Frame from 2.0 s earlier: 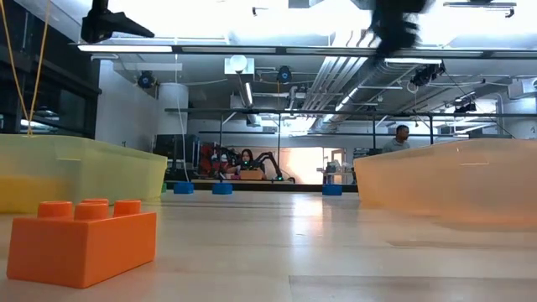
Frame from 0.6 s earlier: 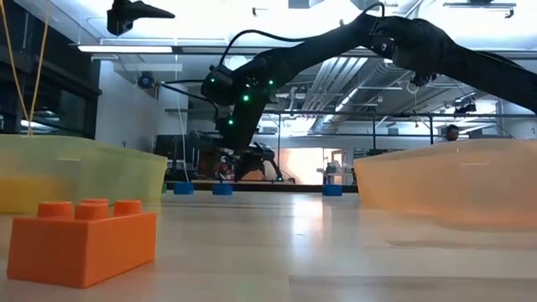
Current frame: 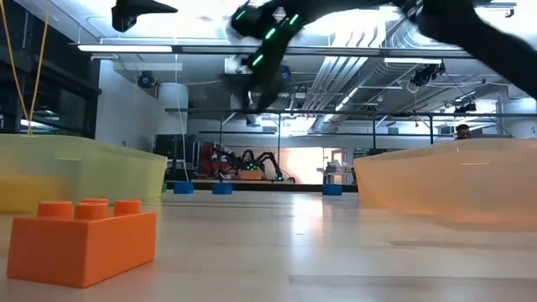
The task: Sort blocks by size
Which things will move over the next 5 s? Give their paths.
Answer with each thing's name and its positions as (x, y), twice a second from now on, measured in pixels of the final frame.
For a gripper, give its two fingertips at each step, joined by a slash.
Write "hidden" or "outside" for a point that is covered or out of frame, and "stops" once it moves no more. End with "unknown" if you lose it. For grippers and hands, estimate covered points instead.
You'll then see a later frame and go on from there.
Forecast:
small blue block: (184, 188) (184, 188) (184, 188) (184, 188) (193, 188) (202, 189) (206, 189) (206, 189) (206, 189) (206, 189) (188, 188)
small blue block: (222, 189) (222, 189) (222, 189) (222, 189) (227, 189) (231, 189) stops
small green block: (158, 188) (158, 188) (158, 188) (158, 188) (182, 188) (207, 189) (216, 189) stops
robot's left gripper: (179, 11)/outside (167, 106)/(177, 103) (132, 166)/(132, 166) (140, 187)/(140, 187) (169, 191)/(169, 191) (210, 181)/(210, 181) (221, 143)/(221, 143) (205, 161)/(213, 157) (198, 180)/(208, 179) (201, 191)/(210, 193) (189, 192)/(192, 192)
robot's right gripper: (243, 117)/(257, 117) (318, 33)/(318, 33) (336, 10)/(337, 10) outside outside outside outside outside outside stops

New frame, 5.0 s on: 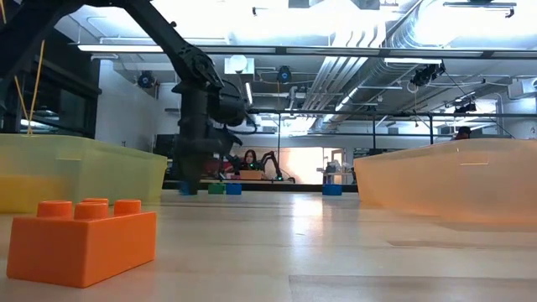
small blue block: (188, 188) (289, 120) hidden hidden hidden hidden hidden hidden hidden hidden hidden
small blue block: (233, 189) (233, 189) (233, 189) (233, 189) (233, 189) (233, 189) (233, 189) (234, 189) (268, 166) (323, 127) (375, 109)
robot's left gripper: (189, 192)/(192, 192) (279, 108)/(284, 100) (395, 98)/(401, 88) (371, 119)/(391, 95) (235, 142)/(252, 134) (228, 169)/(234, 170) (225, 186)/(227, 189) (229, 193)/(231, 196) (230, 191)/(231, 192) (298, 117)/(302, 113) (395, 109)/(402, 102)

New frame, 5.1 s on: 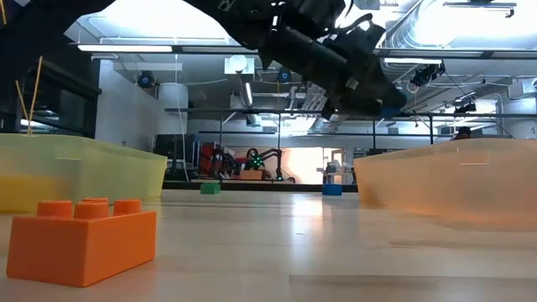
robot's left gripper: (391, 114)/(403, 104) (338, 121)/(352, 92) (257, 44)/outside outside outside outside outside outside outside outside outside
robot's right gripper: outside outside outside outside outside outside outside outside (490, 45)/(467, 56) (481, 108)/(496, 107) (416, 84)/(450, 95)

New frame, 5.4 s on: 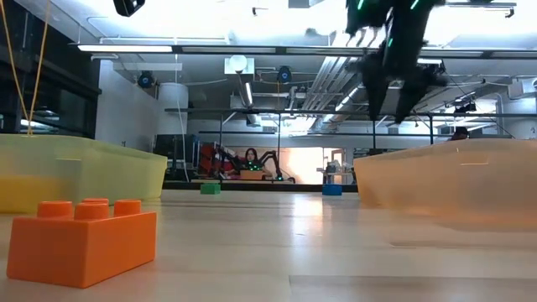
small blue block: hidden hidden hidden hidden (415, 118) (467, 132) (478, 201) stops
robot's right gripper: (374, 121)/(397, 124) (364, 178)/(377, 180) (361, 197)/(375, 196) (373, 176)/(379, 176) (414, 114)/(423, 119) (432, 106)/(462, 125) outside outside outside outside outside

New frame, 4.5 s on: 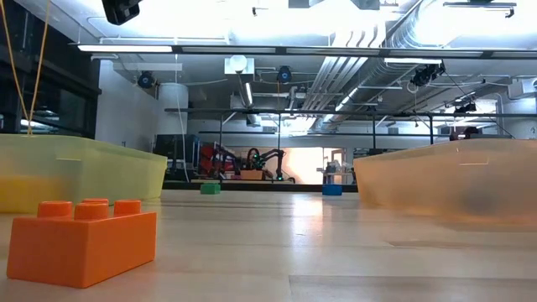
small red block: hidden hidden hidden (438, 112) (394, 198) stops
robot's left gripper: outside outside outside outside outside (8, 71)/outside (4, 177)/outside (27, 199)/outside (40, 198)/outside (10, 228)/outside outside
robot's right gripper: outside outside outside (427, 96)/(452, 97) (415, 86)/(445, 92) (414, 86)/(440, 92) (412, 84)/(438, 91) stops

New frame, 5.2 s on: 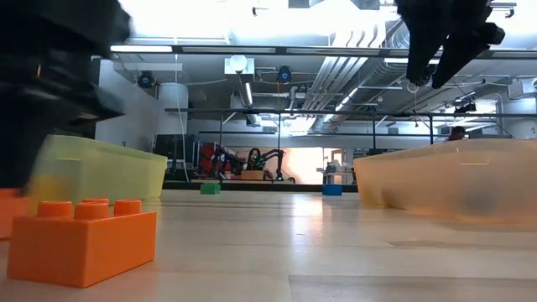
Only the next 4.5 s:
small orange block: (7, 213) (305, 89) (384, 89) hidden hidden hidden hidden hidden hidden hidden
robot's left gripper: outside (302, 101)/(306, 94) (386, 93)/(394, 86) (401, 99)/(427, 77) (296, 102)/(308, 60) outside outside outside outside outside
robot's right gripper: (412, 81)/(436, 88) outside/(429, 22) outside/(416, 6) outside outside outside/(413, 3) outside/(413, 3) outside/(413, 4) stops

